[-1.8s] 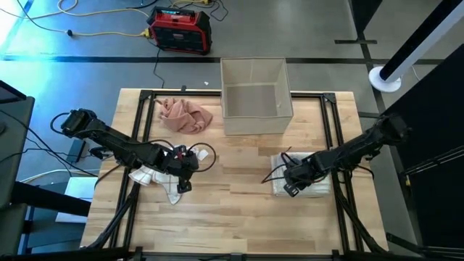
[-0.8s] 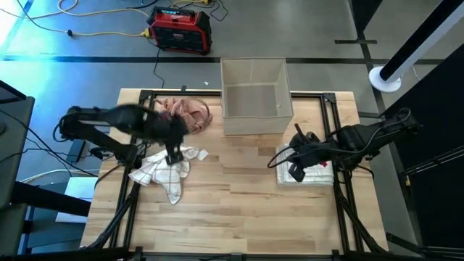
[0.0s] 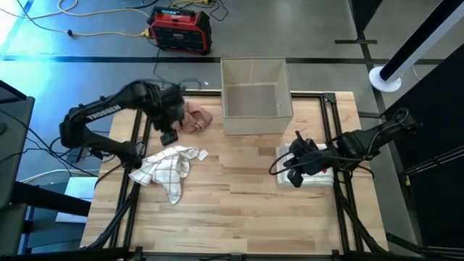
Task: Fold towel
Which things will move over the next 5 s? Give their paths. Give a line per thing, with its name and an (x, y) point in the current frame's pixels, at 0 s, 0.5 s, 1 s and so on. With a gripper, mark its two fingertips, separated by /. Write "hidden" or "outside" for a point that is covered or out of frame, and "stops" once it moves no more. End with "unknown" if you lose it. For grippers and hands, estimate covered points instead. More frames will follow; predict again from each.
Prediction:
white towel with brown checks: (167, 170) (167, 170) (167, 170) (168, 170) (169, 170) (169, 170) (169, 170) (169, 170) (169, 170) (177, 170) (214, 165)
robot's left gripper: (172, 134)/(175, 141) (153, 165)/(157, 171) (155, 160)/(158, 164) (158, 162)/(158, 163) (159, 161)/(161, 163) (165, 157)/(173, 164) (167, 148)/(172, 154) (196, 130)/(196, 130) (180, 146)/(183, 150) (167, 154)/(168, 154) (217, 141)/(217, 141)
robot's right gripper: (284, 165)/(284, 165) (284, 162)/(284, 162) (284, 159)/(284, 159) (284, 159)/(284, 159) (284, 159)/(284, 159) (284, 158)/(284, 158) (284, 158)/(284, 158) (277, 152)/(277, 152) (277, 156)/(277, 156) (280, 154)/(280, 154) (276, 155)/(276, 155)

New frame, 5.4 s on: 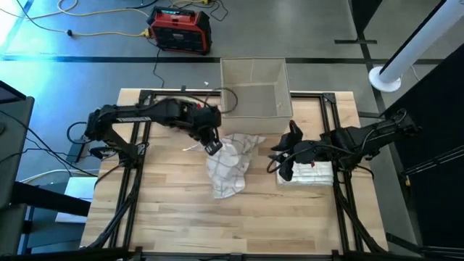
white towel with brown checks: (231, 162) (234, 164) (234, 164) (234, 164) (234, 164) (234, 164) (237, 167) (245, 181) (254, 194) (256, 198) (253, 198)
robot's left gripper: (212, 139)/(212, 139) (242, 152)/(243, 154) (219, 160)/(222, 167) (181, 144)/(183, 153) (169, 157)/(171, 164) (172, 160)/(173, 166) (181, 156)/(182, 163) (206, 154)/(206, 161) (214, 167)/(213, 174) (219, 179)/(216, 187) (213, 177)/(213, 178)
robot's right gripper: (269, 156)/(271, 150) (277, 155)/(280, 147) (274, 159)/(277, 151) (237, 174)/(239, 166) (224, 185)/(226, 176) (229, 182)/(230, 174) (237, 178)/(237, 178) (259, 179)/(259, 179) (276, 180)/(276, 180) (282, 197)/(282, 197) (284, 195)/(284, 195)

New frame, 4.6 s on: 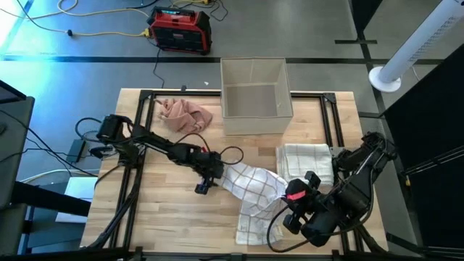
white towel with brown checks: (256, 199) (252, 198) (252, 197) (252, 195) (252, 194) (252, 194) (252, 194) (252, 194) (249, 190) (243, 191) (241, 192)
robot's left gripper: (219, 178)/(217, 186) (206, 176)/(206, 176) (190, 162)/(190, 162) (198, 166)/(198, 166) (201, 160)/(201, 160) (201, 159)/(201, 159) (200, 162)/(200, 162) (200, 162)/(200, 162) (202, 147)/(202, 147) (180, 159)/(180, 159) (183, 161)/(183, 161)
robot's right gripper: (282, 197)/(282, 197) (284, 192)/(284, 192) (289, 176)/(289, 176) (289, 180)/(289, 180) (295, 183)/(297, 178) (288, 207)/(287, 199) (287, 203)/(285, 197) (285, 200)/(285, 200) (286, 188)/(286, 188) (267, 186)/(267, 186) (268, 181)/(270, 179)

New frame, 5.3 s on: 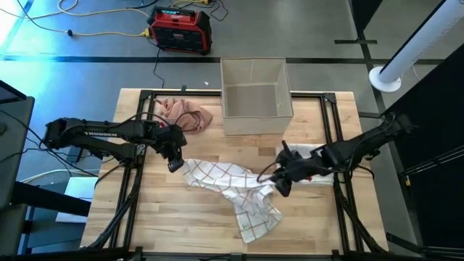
white towel with brown checks: (241, 193) (241, 193) (240, 192) (237, 182) (224, 141) (227, 129) (234, 157) (250, 193) (234, 172) (229, 170) (225, 172)
robot's left gripper: (183, 162)/(183, 162) (185, 162)/(185, 162) (185, 162)/(185, 162) (185, 148)/(185, 148) (168, 92)/(168, 92) (155, 80)/(155, 80) (144, 111)/(144, 111) (135, 112)/(135, 112) (162, 98)/(162, 98) (168, 102)/(168, 102) (175, 105)/(175, 105)
robot's right gripper: (271, 180)/(273, 175) (276, 186)/(277, 179) (268, 183)/(269, 178) (275, 173)/(275, 173) (281, 107)/(281, 107) (284, 96)/(285, 96) (307, 167)/(307, 167) (352, 177)/(352, 176) (329, 121)/(329, 121) (293, 123)/(293, 123) (275, 129)/(275, 129)

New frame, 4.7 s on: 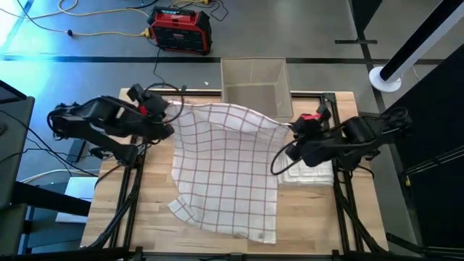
white towel with brown checks: (226, 170) (224, 174) (231, 191) (243, 210) (247, 214) (239, 195) (230, 177) (224, 165) (223, 165) (225, 157) (227, 153)
robot's left gripper: (168, 103)/(168, 103) (172, 106)/(172, 106) (132, 142)/(132, 142) (103, 170)/(103, 170) (128, 174)/(128, 174) (152, 122)/(152, 122) (159, 114)/(159, 114) (152, 78)/(152, 78) (191, 115)/(191, 115) (191, 92)/(191, 92) (188, 84)/(188, 84)
robot's right gripper: (289, 125)/(289, 125) (271, 134)/(271, 134) (309, 187)/(308, 187) (370, 222)/(370, 222) (337, 162)/(337, 162) (304, 126)/(304, 126) (294, 128)/(294, 127) (290, 107)/(290, 107) (265, 118)/(265, 117) (284, 105)/(284, 105) (281, 87)/(281, 87)

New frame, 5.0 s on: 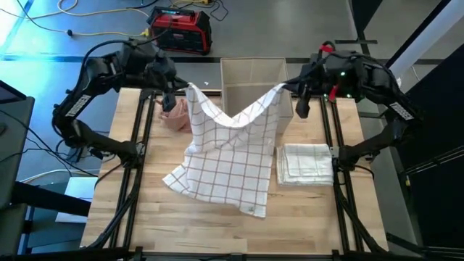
white towel with brown checks: (227, 153) (231, 143) (242, 172) (251, 189) (246, 190) (236, 174) (223, 167) (223, 166) (224, 179) (226, 191) (227, 196)
robot's left gripper: (188, 84)/(188, 84) (148, 82)/(148, 82) (118, 115)/(118, 115) (106, 124)/(106, 124) (189, 117)/(189, 117) (184, 102)/(184, 102) (163, 97)/(163, 97) (167, 85)/(167, 85) (174, 127)/(174, 127) (167, 174)/(167, 174) (170, 196)/(170, 196)
robot's right gripper: (281, 87)/(281, 87) (295, 107)/(295, 107) (368, 210)/(368, 210) (398, 221)/(397, 220) (320, 128)/(320, 128) (301, 115)/(301, 115) (289, 115)/(289, 115) (288, 102)/(288, 102) (284, 148)/(284, 148) (286, 197)/(286, 197) (283, 224)/(283, 224)

